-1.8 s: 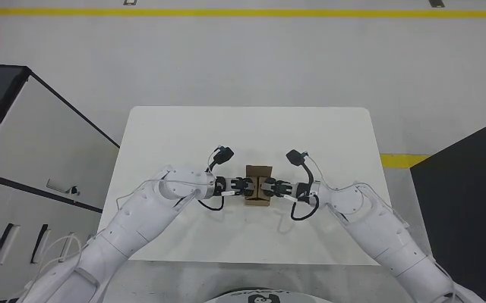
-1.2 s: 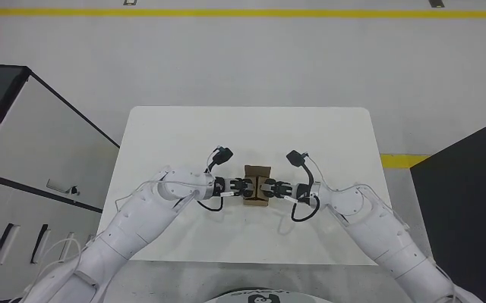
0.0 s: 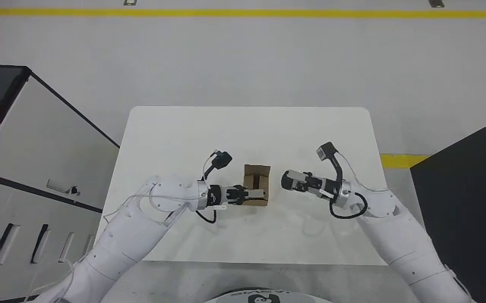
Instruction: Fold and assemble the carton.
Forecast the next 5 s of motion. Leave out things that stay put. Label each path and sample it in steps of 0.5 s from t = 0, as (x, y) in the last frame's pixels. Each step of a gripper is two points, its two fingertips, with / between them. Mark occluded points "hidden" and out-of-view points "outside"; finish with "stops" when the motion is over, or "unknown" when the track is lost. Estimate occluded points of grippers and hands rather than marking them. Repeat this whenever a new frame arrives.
robot's left gripper: (242, 195)/(265, 193) (244, 205)/(265, 203) (244, 208)/(264, 209) (250, 204)/(270, 203) (239, 186)/(256, 182) (233, 178)/(249, 172) (228, 183)/(244, 174) (234, 178)/(235, 177) (238, 180)/(238, 180) stops
robot's right gripper: (287, 174)/(283, 180) (285, 153)/(282, 162) (270, 144)/(272, 154) (261, 146)/(264, 158) (266, 151)/(266, 165) (272, 155)/(271, 168) (276, 154)/(275, 165) stops

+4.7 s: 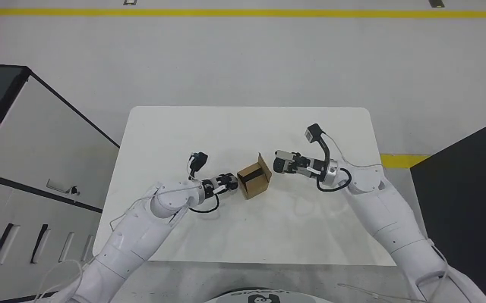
robot's right gripper: (276, 154)/(275, 165) (276, 154)/(275, 165) (276, 154)/(275, 165) (263, 154)/(278, 154) (258, 153)/(282, 147) (257, 147)/(277, 147) (260, 147)/(278, 150) (270, 151)/(281, 155) (268, 149)/(284, 154) (263, 158)/(272, 157) (259, 163)/(268, 160)

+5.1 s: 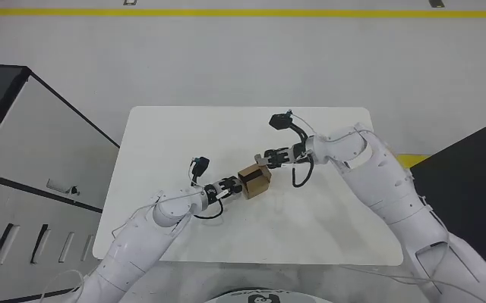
brown cardboard carton: (254, 180) (254, 181) (254, 180) (256, 179) (260, 176) (260, 173) (261, 172) stops
robot's right gripper: (259, 163)/(267, 161) (255, 168)/(264, 163) (252, 172)/(259, 167) (257, 171)/(261, 167) (256, 171)/(262, 165) (257, 168)/(260, 165) (257, 169)/(260, 166) (252, 174)/(262, 163) (246, 173)/(258, 163) (255, 159)/(256, 159) (257, 164)/(257, 164)

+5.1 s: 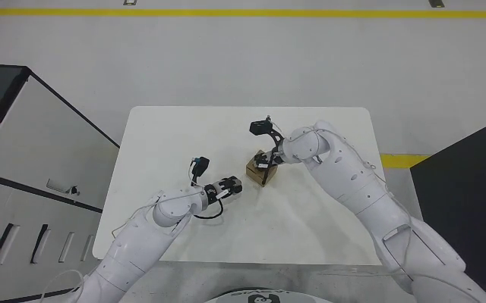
robot's left gripper: (241, 182)/(241, 181) (241, 182)/(241, 181) (241, 182)/(241, 181) (241, 182)/(241, 181) (241, 182)/(241, 181) (241, 182)/(241, 181) (239, 183)/(244, 179) (233, 185)/(258, 177) (233, 165)/(265, 182) (233, 159)/(264, 184) (235, 161)/(265, 186)
robot's right gripper: (256, 165)/(257, 165) (254, 163)/(254, 163) (256, 167)/(256, 167) (254, 166)/(255, 166) (255, 167)/(255, 167) (256, 168)/(256, 168) (251, 161)/(259, 160) (269, 141)/(285, 151) (269, 141)/(285, 151) (269, 141)/(285, 151) (291, 135)/(297, 152)

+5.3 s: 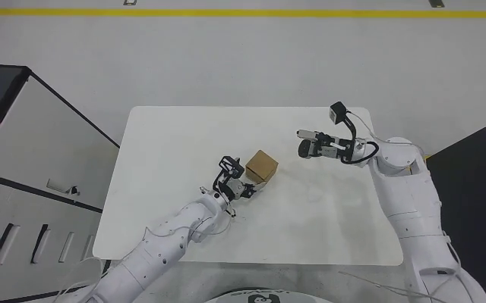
brown cardboard carton: (261, 168) (261, 168) (261, 168) (260, 163) (260, 170) (262, 171) (263, 171) (261, 168) (259, 159) (256, 150) (254, 143)
robot's left gripper: (237, 159)/(267, 185) (239, 162)/(269, 186) (245, 162)/(274, 186) (249, 160)/(267, 174) (251, 164)/(264, 185) (251, 171)/(263, 195) (249, 155)/(260, 189) (247, 147)/(261, 185) (237, 131)/(253, 176) (242, 130)/(253, 163) (234, 122)/(249, 148)

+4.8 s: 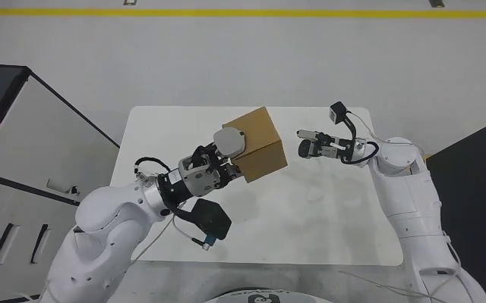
brown cardboard carton: (255, 145) (252, 140) (249, 136) (250, 136) (246, 139) (248, 139) (245, 138) (240, 134) (243, 136) (233, 136) (227, 138)
robot's left gripper: (243, 135)/(253, 163) (237, 130)/(243, 141) (233, 126)/(252, 161) (233, 122)/(253, 159) (230, 122)/(249, 160) (235, 132)/(246, 161) (238, 134)/(236, 152) (244, 144)/(220, 135) (254, 154)/(224, 136) (246, 151)/(207, 121) (237, 158)/(198, 122)

